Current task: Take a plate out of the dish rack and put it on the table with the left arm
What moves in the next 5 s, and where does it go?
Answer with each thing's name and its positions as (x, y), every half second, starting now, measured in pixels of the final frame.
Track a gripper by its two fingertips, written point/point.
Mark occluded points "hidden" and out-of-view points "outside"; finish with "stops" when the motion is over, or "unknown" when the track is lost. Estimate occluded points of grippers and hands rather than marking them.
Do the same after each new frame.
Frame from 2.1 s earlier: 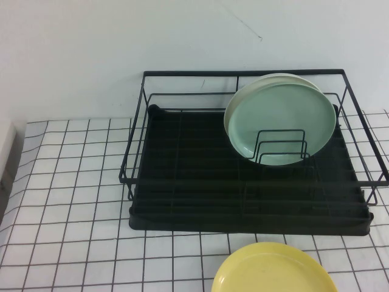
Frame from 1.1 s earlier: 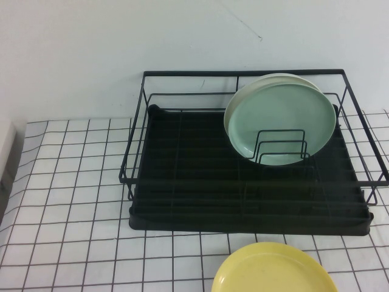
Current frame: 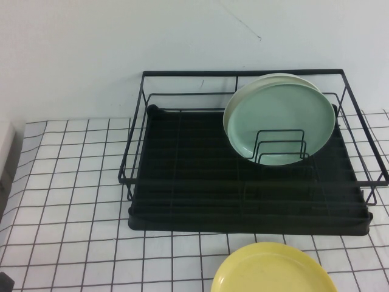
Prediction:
mint green plate: (282, 125) (282, 125) (282, 125) (282, 125) (282, 125) (282, 125) (282, 125) (282, 125) (286, 118) (296, 101) (301, 117)
robot's left gripper: (1, 276)/(1, 276) (31, 230)/(31, 230) (112, 112)/(112, 112) (188, 84)/(188, 84) (250, 101)/(253, 106) (245, 100)/(254, 115) (247, 101)/(255, 115) (248, 108)/(256, 120) (253, 108)/(256, 111) (261, 63)/(264, 67) (259, 87)/(260, 89)

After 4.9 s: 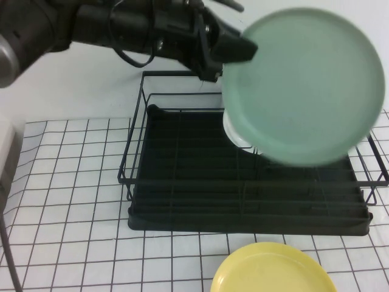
mint green plate: (303, 87) (294, 236) (283, 282) (280, 279) (277, 280) (283, 287) (278, 289) (276, 291) stops
robot's left gripper: (263, 57)/(265, 59) (259, 192)/(260, 194) (251, 236)/(253, 238) (247, 242)/(248, 244) (248, 232)/(250, 234) (253, 246)/(255, 249) (245, 244)/(252, 253) (242, 226)/(249, 239) (240, 179)/(240, 179) (152, 229)/(152, 229) (74, 236)/(74, 236)

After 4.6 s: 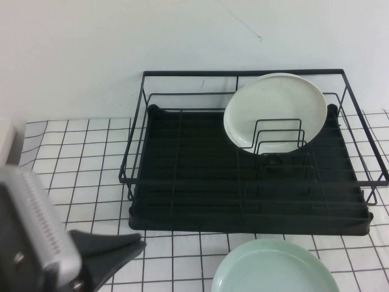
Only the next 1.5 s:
robot's left gripper: (143, 244)/(143, 244) (45, 237)/(45, 237) outside outside

